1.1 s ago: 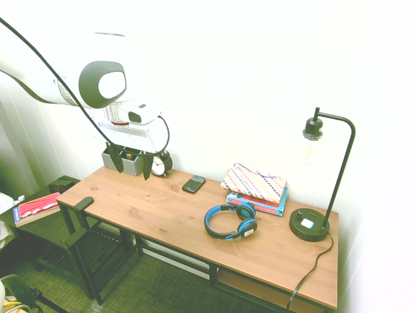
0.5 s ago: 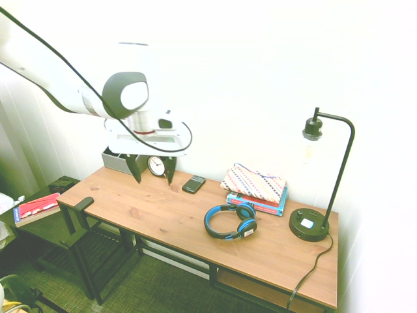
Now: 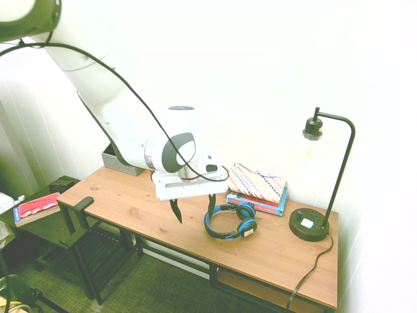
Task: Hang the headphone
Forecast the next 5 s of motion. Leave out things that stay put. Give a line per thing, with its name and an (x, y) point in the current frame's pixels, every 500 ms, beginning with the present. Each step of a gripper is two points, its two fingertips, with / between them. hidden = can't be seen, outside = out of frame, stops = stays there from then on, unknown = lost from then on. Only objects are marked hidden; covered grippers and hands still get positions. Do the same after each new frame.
blue and black headphones: (231, 221) (231, 221) (231, 221) (219, 217) (185, 205) (151, 193) (115, 213) (78, 235) (68, 247) (68, 250) (73, 250)
gripper: (209, 217)/(183, 221) (220, 222)/(196, 226) (217, 226)/(199, 227) (211, 228)/(203, 228) (202, 201)/(201, 201) (123, 180)/(123, 180) (57, 200)/(56, 200) (59, 225)/(59, 225) (56, 235)/(55, 235) (56, 237)/(55, 236) (54, 229)/(50, 227)

